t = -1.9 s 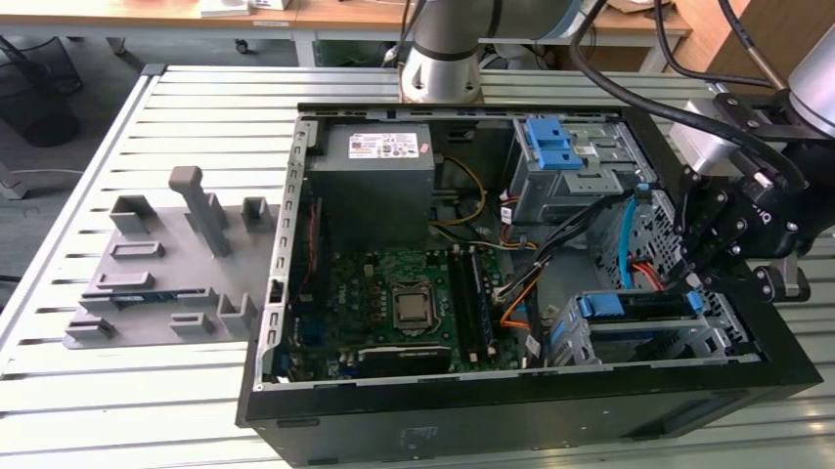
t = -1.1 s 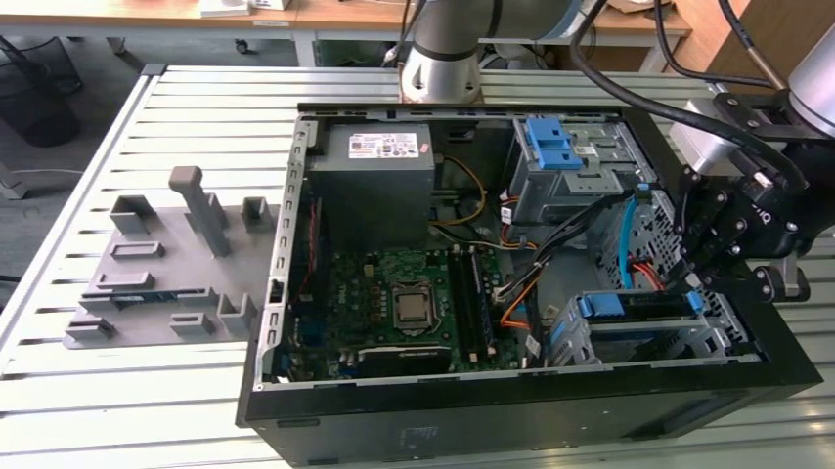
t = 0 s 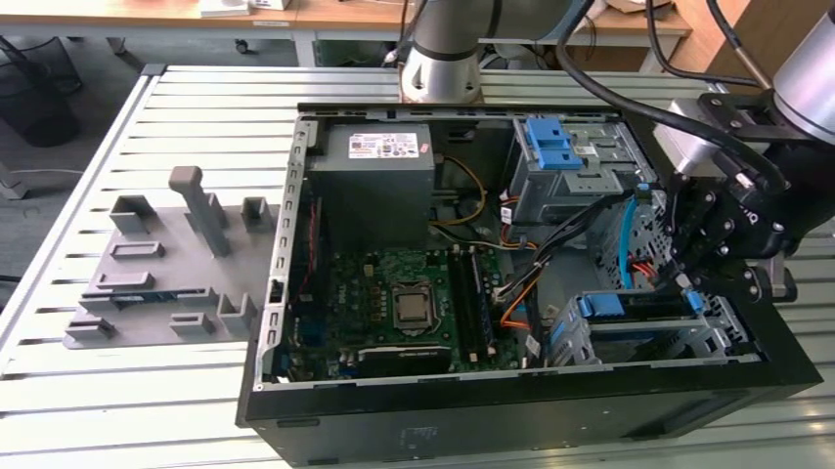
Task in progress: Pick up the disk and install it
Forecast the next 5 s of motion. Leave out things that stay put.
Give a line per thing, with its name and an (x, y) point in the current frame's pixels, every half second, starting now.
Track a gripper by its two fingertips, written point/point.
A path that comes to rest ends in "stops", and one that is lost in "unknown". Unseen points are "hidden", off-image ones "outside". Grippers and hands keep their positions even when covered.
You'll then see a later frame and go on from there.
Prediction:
gripper: (667, 287)/(667, 288) (668, 284)/(668, 285) (676, 275)/(676, 276) (677, 270)/(678, 271) (674, 271)/(675, 271) (673, 270)/(673, 271) (665, 271)/(666, 271) (665, 268)/(665, 268) (668, 261)/(668, 261) (665, 257)/(665, 257) (660, 254)/(660, 254)

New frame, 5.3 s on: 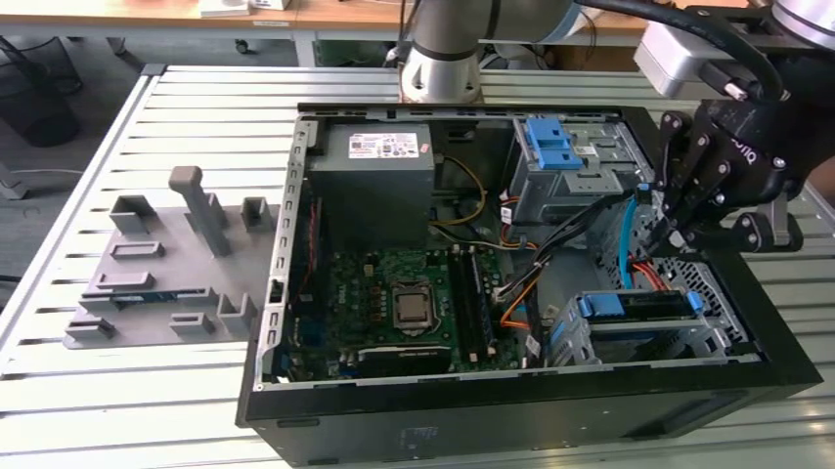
gripper: (658, 250)/(658, 251) (652, 244)/(653, 245) (642, 243)/(643, 244) (643, 237)/(643, 237) (642, 226)/(643, 227) (638, 215)/(639, 215) (632, 201)/(632, 201) (631, 193)/(631, 193) (634, 193)/(634, 193) (636, 192)/(636, 192) (636, 184)/(636, 184)

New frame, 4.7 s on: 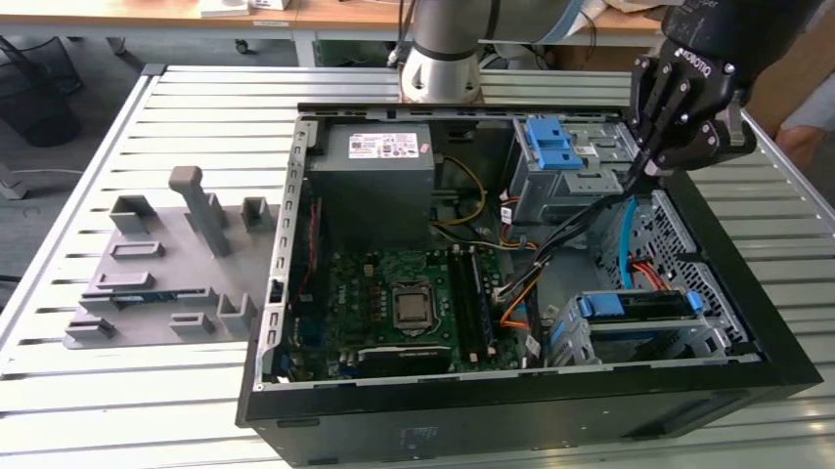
gripper: (636, 188)/(636, 189) (637, 182)/(637, 183) (633, 174)/(641, 186) (631, 176)/(640, 190) (631, 181)/(641, 194) (631, 186)/(641, 199) (630, 189)/(640, 202) (633, 195)/(635, 198) (631, 194)/(631, 194) (634, 199)/(637, 201) (639, 206)/(643, 211)

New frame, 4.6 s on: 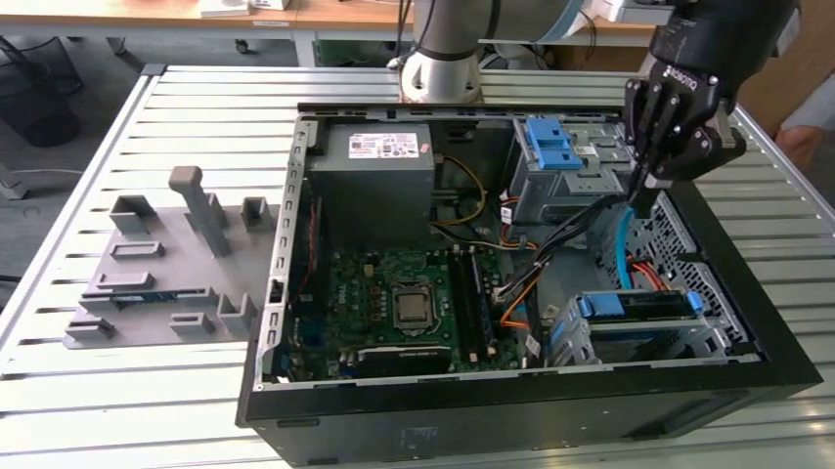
blue SATA cable: (626, 241) (626, 243) (625, 244) (625, 246) (624, 248) (622, 249) (621, 251) (620, 253) stops
gripper: (635, 199)/(639, 204) (640, 208)/(644, 212) (638, 212)/(642, 217) (634, 213)/(642, 222) (632, 212)/(635, 217) (624, 203)/(627, 207) (625, 212)/(627, 217) (628, 231)/(631, 236) (631, 247)/(634, 252) (627, 243)/(630, 248) (630, 251)/(633, 257)

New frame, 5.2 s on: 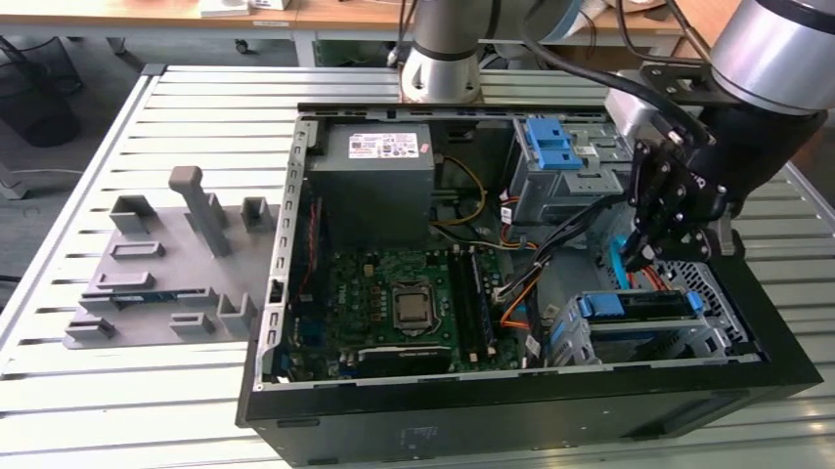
gripper: (632, 257)/(635, 262) (637, 269)/(639, 275) (639, 275)/(641, 280) (639, 277)/(642, 283) (640, 280)/(643, 285) (643, 285)/(645, 291) stops

